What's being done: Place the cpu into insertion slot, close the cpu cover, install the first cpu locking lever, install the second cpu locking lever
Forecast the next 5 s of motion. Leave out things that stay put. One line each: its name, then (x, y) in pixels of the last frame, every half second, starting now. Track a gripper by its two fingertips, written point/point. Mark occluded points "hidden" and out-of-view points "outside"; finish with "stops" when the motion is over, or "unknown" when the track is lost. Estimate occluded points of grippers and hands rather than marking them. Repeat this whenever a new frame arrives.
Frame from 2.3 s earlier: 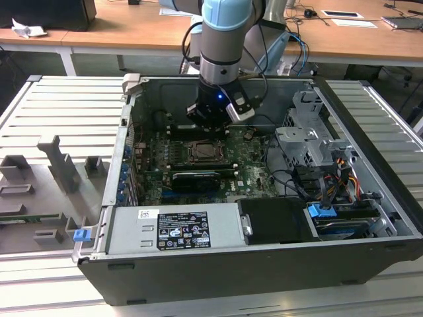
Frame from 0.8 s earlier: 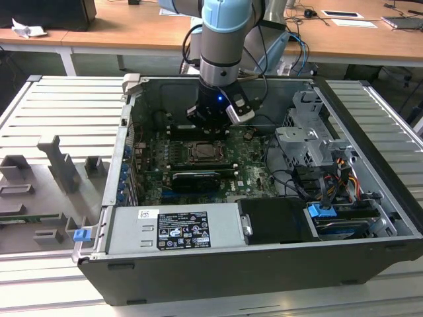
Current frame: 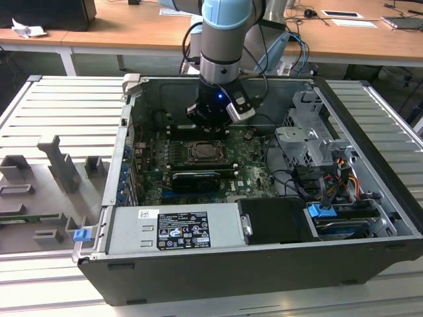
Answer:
gripper: (211, 140)/(211, 140) (211, 137)/(211, 137) (212, 138)/(211, 138) (212, 139)/(211, 139) (212, 141)/(212, 141) (212, 139)/(212, 139) (213, 135)/(213, 135) (214, 140)/(213, 140) (215, 149)/(215, 149) (215, 156)/(215, 156) (208, 157)/(208, 157)

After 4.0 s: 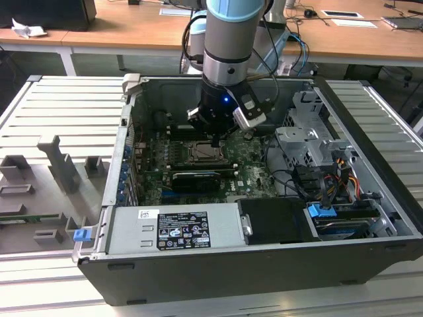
gripper: (215, 149)/(215, 149) (215, 156)/(215, 156) (208, 157)/(208, 157) (202, 161)/(201, 161) (199, 163)/(198, 163) (195, 163)/(195, 163) (192, 164)/(191, 164) (189, 165)/(189, 165) stops

